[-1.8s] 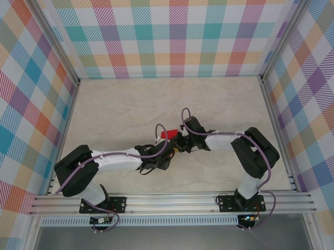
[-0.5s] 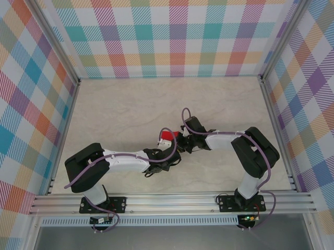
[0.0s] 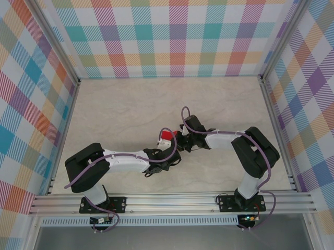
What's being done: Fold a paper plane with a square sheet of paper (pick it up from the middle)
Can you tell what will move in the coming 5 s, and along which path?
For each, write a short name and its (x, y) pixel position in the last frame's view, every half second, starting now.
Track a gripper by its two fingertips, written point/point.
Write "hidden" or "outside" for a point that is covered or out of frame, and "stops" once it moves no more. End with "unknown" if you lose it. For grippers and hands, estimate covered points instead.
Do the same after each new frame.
left gripper: (175, 152)/(177, 154) (175, 152)/(177, 154) (175, 152)/(177, 154) (175, 152)/(177, 154) (175, 152)/(177, 154) (175, 152)/(176, 154) (170, 152)/(171, 154) (160, 154)/(160, 157) (160, 155)/(160, 157) (161, 154)/(161, 157) (165, 153)/(165, 156)
right gripper: (173, 146)/(174, 149) (173, 146)/(174, 149) (173, 146)/(174, 149) (173, 146)/(174, 149) (173, 146)/(174, 149) (173, 146)/(174, 149) (170, 143)/(171, 146) (175, 137)/(176, 140) (169, 141)/(170, 144) (166, 143)/(166, 145) (165, 142)/(165, 145)

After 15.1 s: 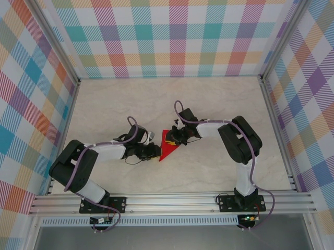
left gripper: (161, 152)/(161, 155) (161, 154)/(161, 157) (162, 155)/(162, 157) (161, 155)/(161, 158) (160, 156)/(160, 159) (158, 157)/(158, 160) (162, 150)/(162, 152) (168, 148)/(168, 151) (166, 151)/(166, 154) stops

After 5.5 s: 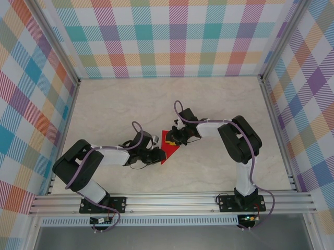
left gripper: (166, 155)/(166, 158) (161, 161)/(161, 164) (163, 154)/(163, 157) (165, 158)/(165, 161) (163, 159)/(162, 162) (160, 154)/(160, 156) (168, 147)/(168, 149) (167, 149)/(167, 152) stops

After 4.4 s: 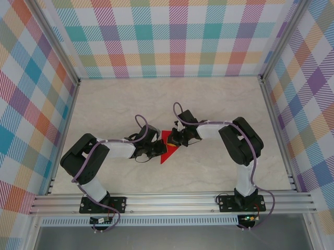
right gripper: (168, 142)/(168, 144) (171, 137)/(171, 140) (173, 134)/(174, 136) (177, 128)/(178, 130) (173, 131)/(174, 133) (171, 130)/(172, 133) (174, 126)/(175, 128) (173, 126)/(174, 129) (166, 138)/(167, 140) (167, 142)/(168, 144) (167, 142)/(168, 144)

